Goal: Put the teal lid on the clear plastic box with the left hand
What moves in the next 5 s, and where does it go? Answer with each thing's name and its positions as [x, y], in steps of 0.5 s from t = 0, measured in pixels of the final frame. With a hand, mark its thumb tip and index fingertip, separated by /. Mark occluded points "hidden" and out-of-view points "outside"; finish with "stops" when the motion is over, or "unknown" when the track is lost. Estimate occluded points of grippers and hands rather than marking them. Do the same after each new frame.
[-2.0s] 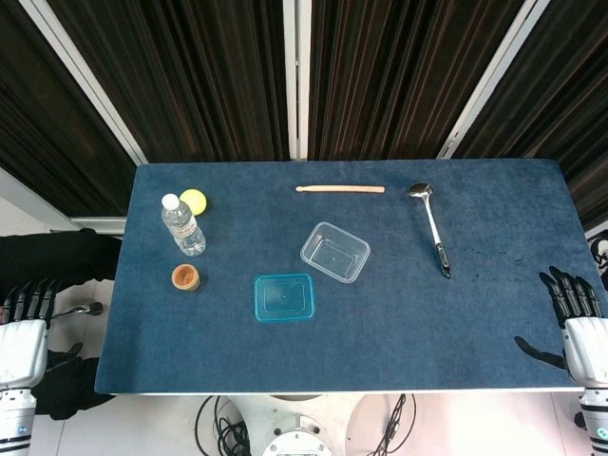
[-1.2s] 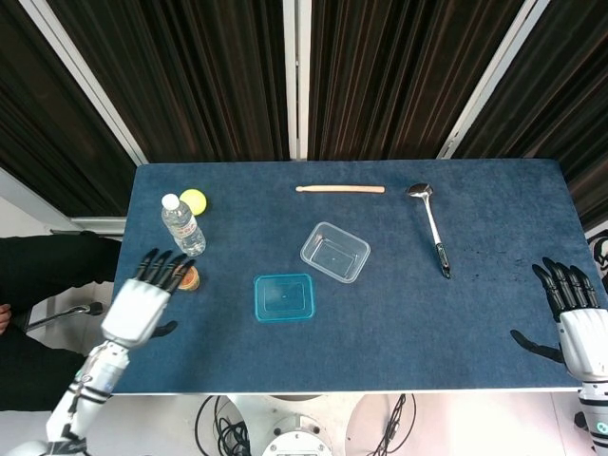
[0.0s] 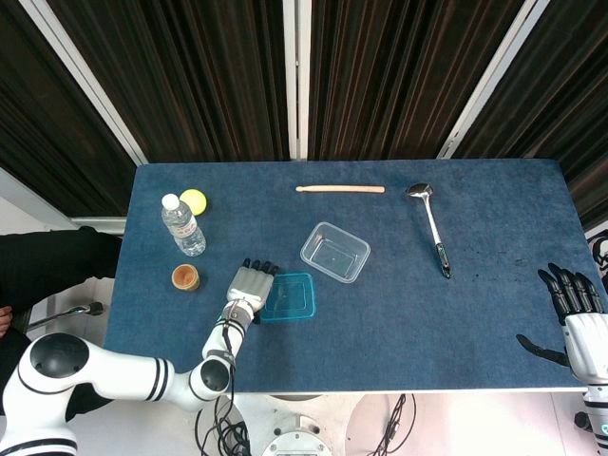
teal lid: [285, 297] [294, 301] [302, 311] [302, 308] [304, 293] [323, 271] [335, 256] stops
left robot hand: [257, 321]/[278, 267] [268, 329]/[290, 276] [285, 338]/[313, 285] [286, 332]/[314, 282] [287, 309]/[318, 268] [302, 284]/[342, 248] [314, 268]/[354, 232] [318, 263]/[359, 227] [318, 268]/[358, 228] [317, 271]/[354, 228] [315, 272]/[351, 229]
right robot hand: [518, 335]/[539, 270] [522, 337]/[545, 273] [525, 339]/[550, 275] [527, 340]/[553, 275] [526, 339]/[552, 274] [527, 339]/[554, 274] [529, 334]/[555, 269] stops

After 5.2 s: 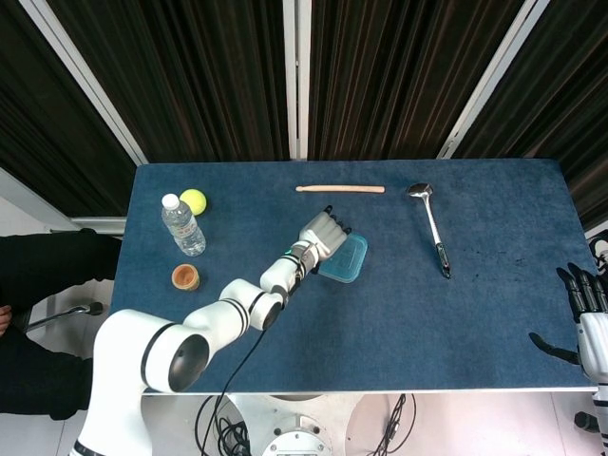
left robot hand: [314, 273]/[351, 230] [315, 277]/[350, 232] [314, 284]/[345, 236] [307, 287]/[334, 238] [302, 288]/[328, 240] [298, 304]/[326, 256] [295, 316]/[325, 269] [301, 321]/[333, 275] [319, 318]/[355, 276] [319, 318]/[356, 276] [294, 302]/[324, 254]

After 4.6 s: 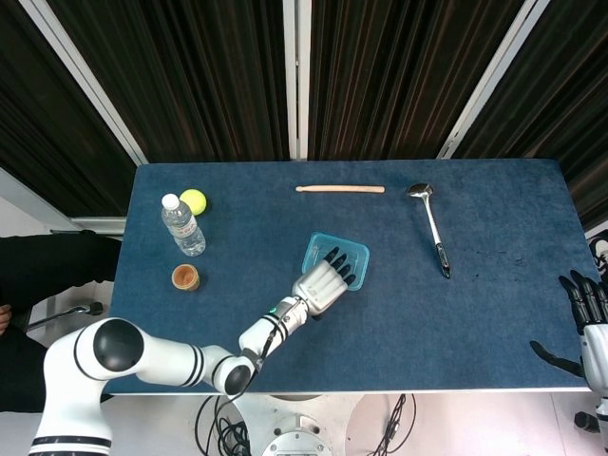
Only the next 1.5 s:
left robot hand: [318, 318]/[355, 276] [288, 297]/[316, 248] [176, 301]/[173, 251] [86, 304]/[58, 254]
right robot hand: [530, 342]/[560, 276] [528, 337]/[556, 272] [523, 335]/[548, 269] [520, 333]/[542, 267]

